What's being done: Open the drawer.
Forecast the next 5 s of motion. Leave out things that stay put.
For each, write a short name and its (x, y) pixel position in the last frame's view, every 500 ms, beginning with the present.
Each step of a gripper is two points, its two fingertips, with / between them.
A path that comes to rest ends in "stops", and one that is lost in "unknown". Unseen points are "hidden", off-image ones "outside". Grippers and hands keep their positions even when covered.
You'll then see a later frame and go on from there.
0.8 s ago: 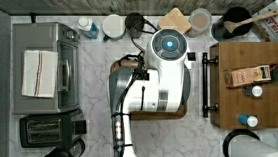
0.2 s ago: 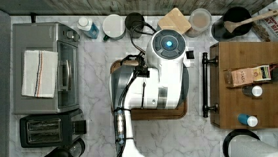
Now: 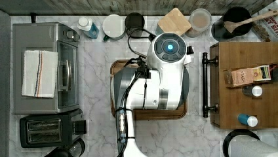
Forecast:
wooden drawer with black handle: (244, 85) (244, 85) (244, 85) (244, 85) (244, 85) (244, 85) (244, 85) (244, 85) (242, 85) (239, 85) (231, 85)
gripper: (165, 75)/(145, 65) (179, 72)/(157, 70) (204, 67)/(182, 65) (219, 72)/(198, 71) (215, 81)/(195, 80) (212, 81)/(193, 80) (210, 85)/(192, 83) (212, 85)/(194, 82) (209, 82)/(192, 79) (205, 83)/(188, 81) (197, 83)/(180, 83)

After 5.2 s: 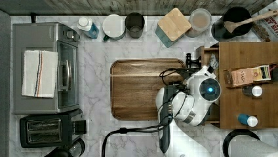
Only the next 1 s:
wooden drawer with black handle: (228, 85) (209, 85) (200, 85)
gripper: (192, 83)/(175, 83) (172, 82)/(154, 82) (164, 83)/(147, 82)

